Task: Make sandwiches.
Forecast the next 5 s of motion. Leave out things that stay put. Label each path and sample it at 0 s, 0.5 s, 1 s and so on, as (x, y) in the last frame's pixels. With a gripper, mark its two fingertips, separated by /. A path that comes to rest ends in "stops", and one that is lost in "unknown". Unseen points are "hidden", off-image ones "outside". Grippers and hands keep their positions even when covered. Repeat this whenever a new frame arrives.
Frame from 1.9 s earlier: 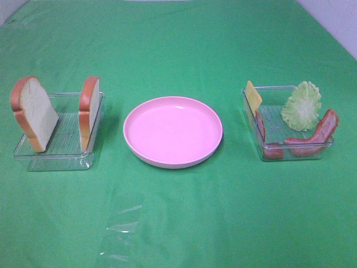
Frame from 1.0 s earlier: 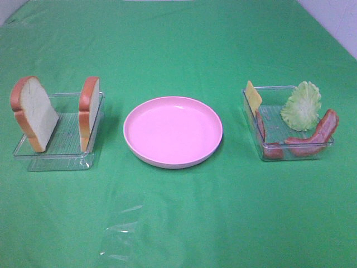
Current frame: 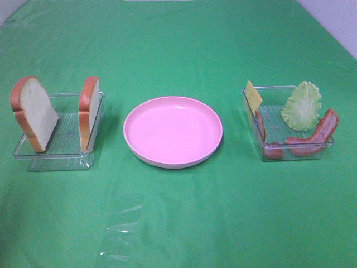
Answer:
bread slice: (89, 113) (89, 113) (89, 113) (89, 113) (89, 113) (87, 114) (83, 115) (80, 77) (119, 42) (179, 80) (190, 109)
left gripper: outside outside outside outside (62, 97)/(111, 101) (71, 101)/(99, 104) (72, 104)/(89, 107) (66, 61)/(84, 65) (100, 24)/(118, 26) (159, 64)/(177, 66) (172, 95)/(188, 98)

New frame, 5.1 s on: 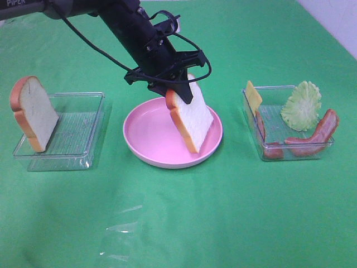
bread slice: (190, 115) (182, 120) (175, 126) (170, 131) stops
left gripper: (172, 101)/(189, 104) (158, 105)/(192, 107) (144, 102)/(191, 103) (115, 60)/(165, 66) (49, 41)/(94, 49) (0, 39)/(37, 45) outside outside outside outside outside

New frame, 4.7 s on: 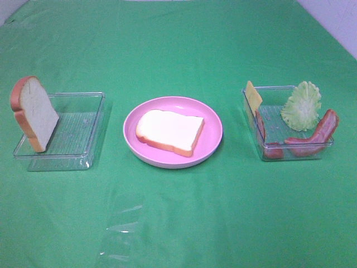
green lettuce leaf: (302, 107) (302, 107) (302, 107) (302, 107) (302, 107) (302, 107) (302, 107) (302, 107) (301, 105) (313, 61) (231, 61)
right gripper: outside outside outside outside outside outside (300, 91)/(342, 90) (298, 99)/(327, 98) (307, 96)/(313, 97) (318, 51)/(320, 53) (233, 51)/(235, 53)

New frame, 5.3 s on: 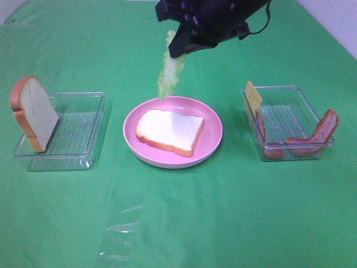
green lettuce leaf: (170, 66) (162, 105) (165, 122) (173, 127) stops
right gripper: (171, 55)/(173, 58) (160, 95)/(163, 97) (160, 117)/(178, 112) (166, 127)/(206, 112) (183, 99)/(229, 81) (242, 82)/(291, 63) (302, 88)/(355, 79) (311, 124)/(356, 118) (305, 131)/(354, 125) (312, 132)/(346, 128) (322, 128)/(337, 127)

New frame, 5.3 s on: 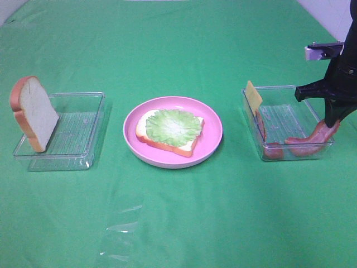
bacon strip: (316, 138) (328, 92) (294, 44) (197, 76) (148, 110) (161, 124) (167, 124) (170, 124) stops
right gripper: (328, 126)/(331, 127) (335, 77)/(339, 78) (300, 27)/(303, 28) (206, 59)/(209, 61) (154, 97)/(157, 98) (174, 113)/(177, 113) (181, 112)/(185, 113) (168, 87)/(202, 70) (186, 66)/(232, 42) (242, 91)/(291, 72) (240, 113)/(289, 98)

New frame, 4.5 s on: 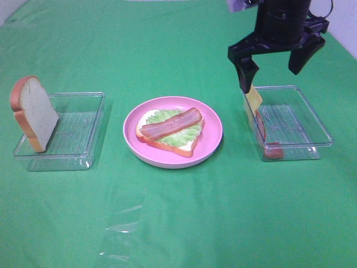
bacon strip: (266, 137) (266, 137) (266, 137) (267, 138) (270, 134) (284, 101) (254, 67) (194, 74) (146, 97) (162, 115) (173, 119)
right gripper: (245, 93)/(295, 74) (240, 115)/(288, 99) (234, 137)/(282, 125) (250, 133)/(273, 127) (267, 125)/(270, 125) (287, 89)/(290, 90) (260, 54)/(264, 55) (193, 65)/(197, 66) (145, 89)/(148, 90) (179, 109)/(182, 110) (185, 109)/(188, 109)

